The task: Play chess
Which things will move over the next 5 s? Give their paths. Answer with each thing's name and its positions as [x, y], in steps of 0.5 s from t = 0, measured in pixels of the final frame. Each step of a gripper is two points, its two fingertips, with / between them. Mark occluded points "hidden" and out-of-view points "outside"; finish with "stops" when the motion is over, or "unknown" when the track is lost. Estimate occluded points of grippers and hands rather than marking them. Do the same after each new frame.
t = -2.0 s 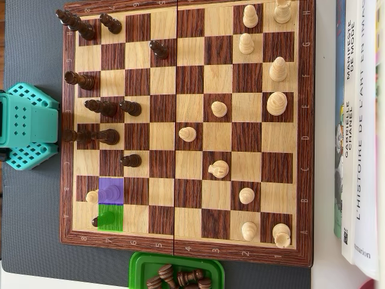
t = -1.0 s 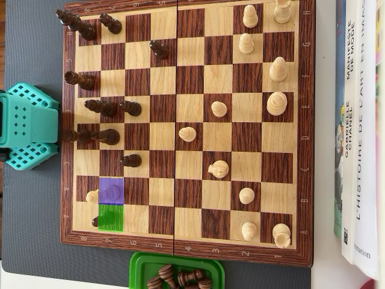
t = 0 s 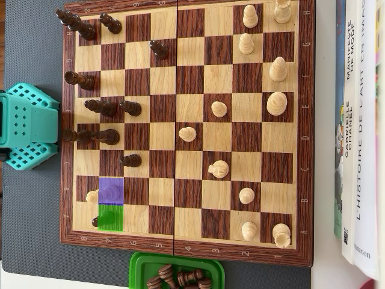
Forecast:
gripper: outside outside outside outside outside [6, 102]/outside [115, 186]/[109, 211] [58, 203]/[52, 223] [66, 216]/[61, 232] [83, 217]/[78, 232] [92, 213]/[88, 227]

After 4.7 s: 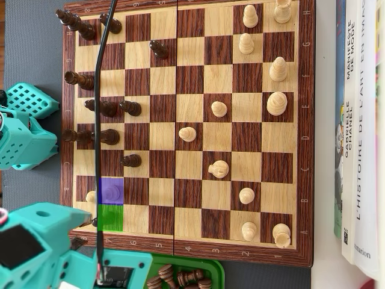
dark brown pawn: [104, 219] [104, 219] [104, 219] [104, 219] [104, 220] [112, 234] [119, 248] [130, 260] [147, 267] [146, 269] hidden
gripper: [89, 217]/[84, 232] [97, 214]/[93, 228] [102, 211]/[98, 225] [102, 210]/[98, 223] [100, 213]/[97, 223] [100, 213]/[98, 217] [107, 230]/[106, 234] [126, 257]/[125, 261] [144, 266]/[144, 270] [145, 265]/[142, 279] [120, 268]/[117, 281]

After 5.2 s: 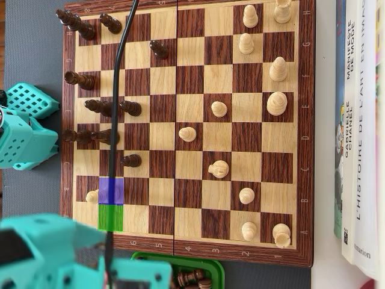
gripper: [110, 242]/[108, 256] [87, 205]/[85, 218] [82, 187]/[80, 200] [85, 188]/[84, 200] [92, 187]/[91, 199] [100, 189]/[99, 200] [100, 189]/[99, 200] [98, 185]/[97, 196] [97, 185]/[97, 192] [97, 186]/[96, 192] [96, 202]/[94, 209]

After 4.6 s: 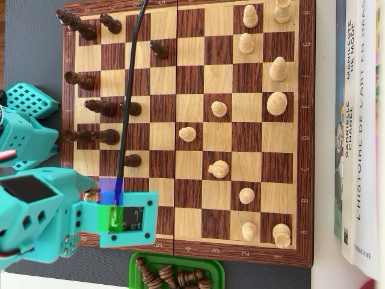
white queen: [101, 195] [100, 202] [98, 209] [97, 216] stops
gripper: [96, 187]/[95, 194] [94, 205]/[93, 211] [91, 209]/[90, 215] [94, 206]/[93, 212] [95, 207]/[93, 216] [96, 208]/[93, 223] [97, 213]/[95, 228] [98, 212]/[95, 229] [100, 201]/[97, 220] [126, 161]/[123, 183] [155, 107]/[153, 132]

